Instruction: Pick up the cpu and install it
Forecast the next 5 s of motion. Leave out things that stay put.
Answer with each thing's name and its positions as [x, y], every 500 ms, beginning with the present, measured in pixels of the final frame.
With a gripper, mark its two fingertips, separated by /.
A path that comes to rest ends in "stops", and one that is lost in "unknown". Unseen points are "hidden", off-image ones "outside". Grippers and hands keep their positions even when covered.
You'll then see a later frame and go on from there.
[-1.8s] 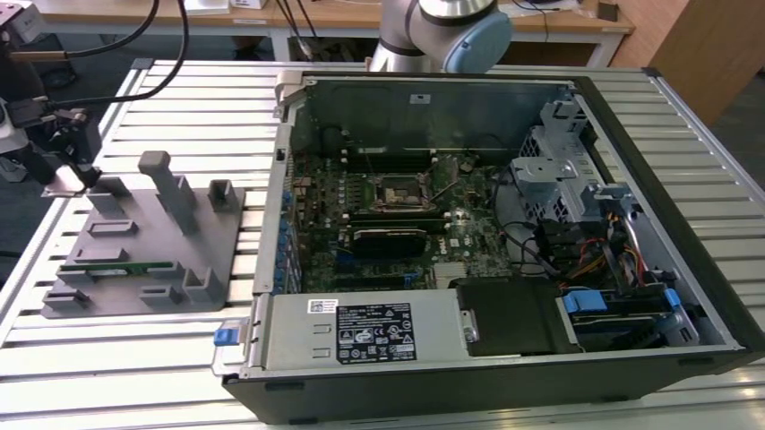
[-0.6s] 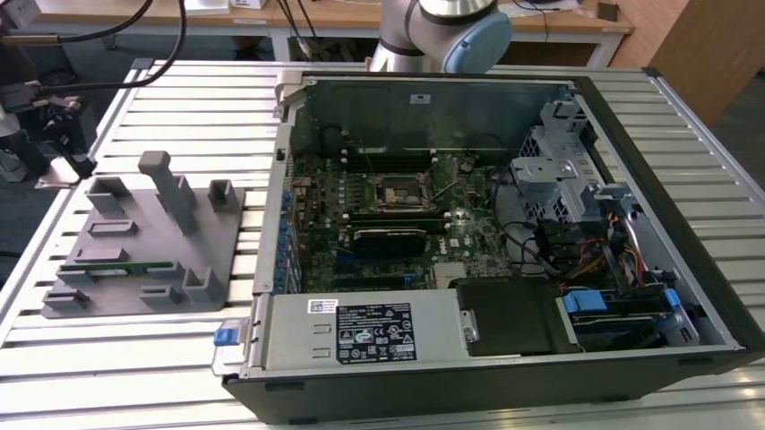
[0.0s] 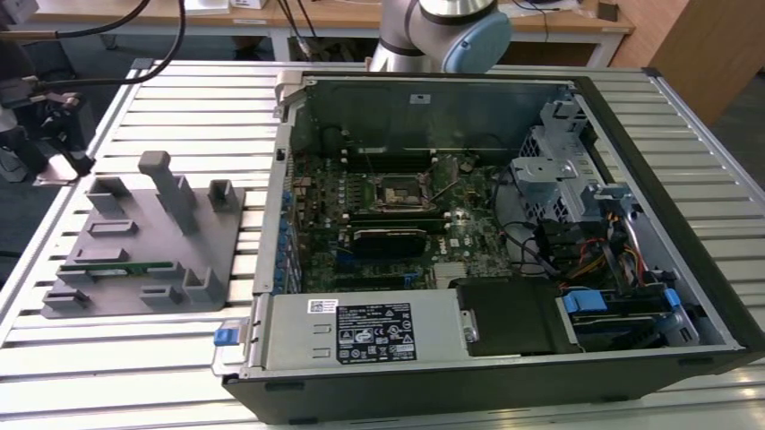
square silver CPU chip: [57, 172] [56, 169] [54, 168] [53, 166] [51, 164] [49, 162] [48, 159] [46, 157] [45, 155] stops
gripper: [94, 181]/[58, 180] [93, 179]/[56, 178] [92, 178]/[55, 176] [91, 176]/[54, 175] [90, 174]/[53, 173] [88, 171]/[51, 170] [87, 169]/[49, 168] [85, 167]/[48, 166] [84, 165]/[46, 164] stops

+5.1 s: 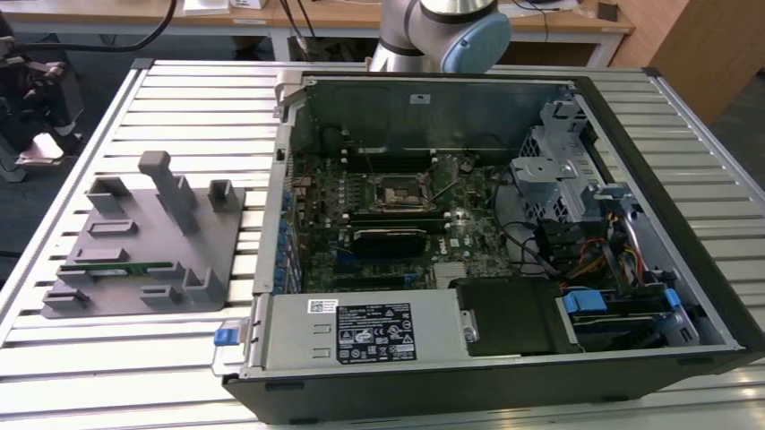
square silver CPU chip: [41, 150] [39, 148] [37, 146] [35, 143] [33, 141] [31, 138] [28, 135] [26, 132] [23, 129] [20, 125] [16, 120]
gripper: [82, 161]/[43, 160] [80, 159]/[42, 158] [79, 157]/[40, 156] [78, 156]/[39, 154] [76, 153]/[37, 151] [73, 150]/[34, 148] [72, 147]/[32, 146] [70, 145]/[30, 143] [67, 142]/[27, 140] [65, 138]/[24, 136] [62, 133]/[21, 132]

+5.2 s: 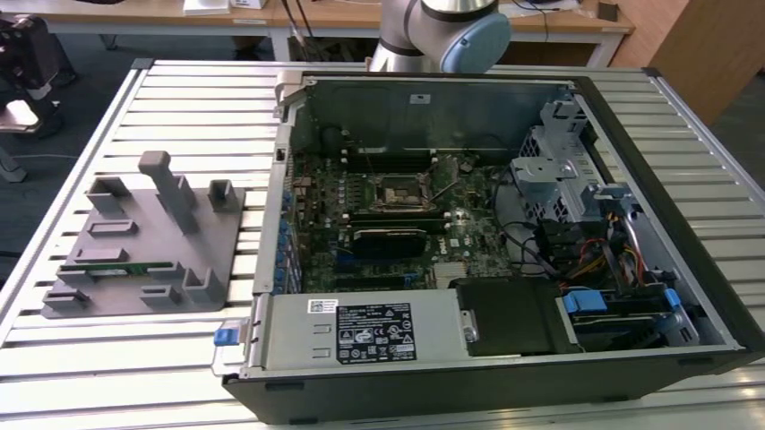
square silver CPU chip: [14, 118] [11, 111] [7, 103] [4, 96] [0, 88] [0, 88] [1, 88] [4, 88] [8, 88] stops
gripper: [60, 131]/[19, 130] [54, 123]/[12, 121] [47, 114]/[4, 112] [43, 108]/outside [41, 106]/outside [41, 106]/outside [47, 106]/[3, 104] [51, 106]/[7, 104] [55, 105]/[11, 104] stops

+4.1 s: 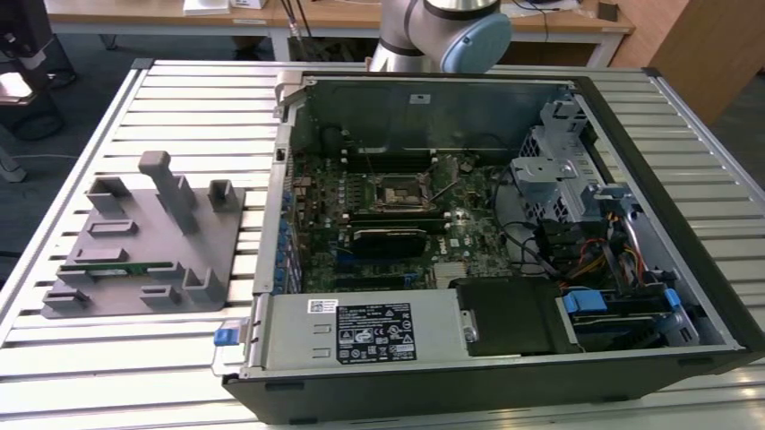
square silver CPU chip: [8, 88] [11, 88] [13, 88] [16, 88] [18, 88] [21, 88] [24, 88] [26, 88] [28, 88] [31, 88] [36, 89]
gripper: [55, 105]/[12, 104] [58, 105]/[15, 104] [61, 105]/[17, 104] [63, 105]/[19, 104] [65, 105]/[21, 104] [67, 105]/[23, 104] [69, 105]/[25, 104] [71, 105]/[28, 103] [73, 105]/[30, 103] stops

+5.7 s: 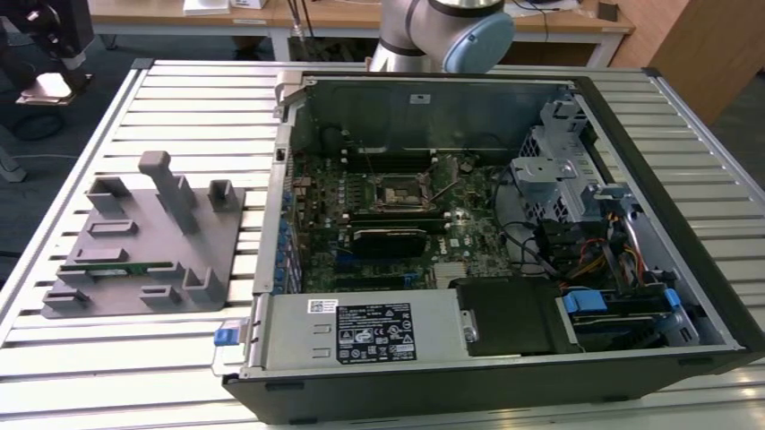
square silver CPU chip: [48, 90] [56, 90] [65, 90] [74, 90] [82, 90] [91, 90] [100, 90] [110, 90] [121, 90] [131, 90] [141, 90]
gripper: [91, 105]/[48, 103] [99, 105]/[56, 103] [107, 105]/[64, 103] [115, 105]/[72, 103] [121, 105]/[78, 103] [130, 104]/[87, 103] [139, 104]/[96, 103] [147, 104]/[105, 102] [156, 104]/[113, 102] [166, 104]/[123, 102] [176, 104]/[133, 102]

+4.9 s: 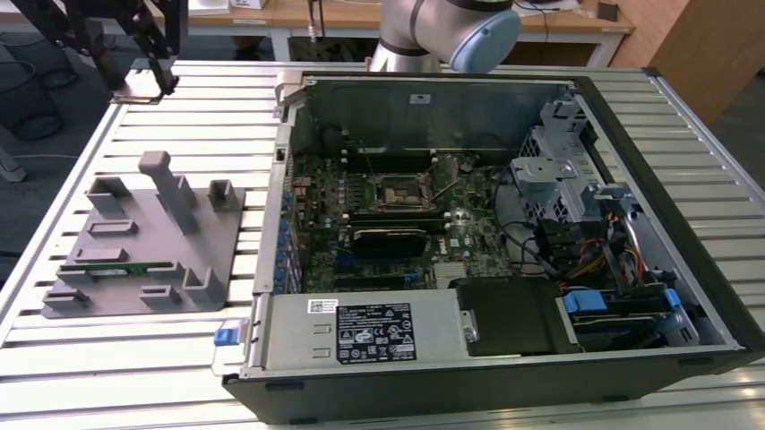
square silver CPU chip: [139, 90] [149, 90] [152, 90] [155, 90] [158, 90] [160, 90] [163, 90] [166, 90] [169, 90] [172, 90] [175, 90]
gripper: [174, 104]/[132, 102] [182, 104]/[140, 102] [185, 104]/[143, 102] [187, 104]/[145, 102] [190, 104]/[148, 102] [193, 104]/[151, 102] [196, 104]/[154, 102] [199, 104]/[157, 102] [201, 104]/[159, 102] [204, 104]/[162, 102] [207, 104]/[166, 102]

